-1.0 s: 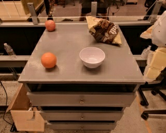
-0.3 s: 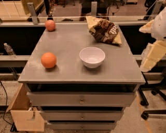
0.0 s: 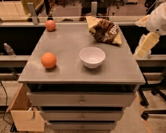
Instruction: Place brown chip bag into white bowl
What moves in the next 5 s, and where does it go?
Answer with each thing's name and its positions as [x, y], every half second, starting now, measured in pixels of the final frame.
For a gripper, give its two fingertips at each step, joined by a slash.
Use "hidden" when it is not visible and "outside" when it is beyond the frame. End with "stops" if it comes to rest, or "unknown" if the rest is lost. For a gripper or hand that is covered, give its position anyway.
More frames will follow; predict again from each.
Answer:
brown chip bag: [104, 31] [104, 31] [104, 31] [104, 31] [104, 31] [104, 31] [104, 31] [104, 31] [105, 31] [102, 26] [100, 23]
robot gripper: [137, 57]/[135, 54] [132, 50]/[130, 47] [127, 44]/[125, 41] [121, 39]/[119, 37] [116, 34]/[114, 32] [110, 36]/[109, 33] [106, 36]/[106, 32] [104, 33]/[105, 29] [106, 26]/[107, 24] [106, 21]/[106, 18] [105, 17]/[105, 15]

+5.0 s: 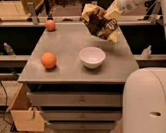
brown chip bag: [100, 23] [99, 25] [98, 26] [95, 27] [94, 27] [93, 27] [93, 26] [94, 33] [95, 39] [94, 43] [92, 44]
robot gripper: [105, 17]/[105, 15] [103, 18]/[104, 15] [102, 19]/[102, 16] [99, 20]/[98, 17] [98, 20]/[97, 17] [98, 19]/[98, 16] [99, 18]/[98, 15] [101, 25]/[99, 21] [102, 31]/[101, 27] [101, 35]/[99, 30] [99, 36]/[98, 29]

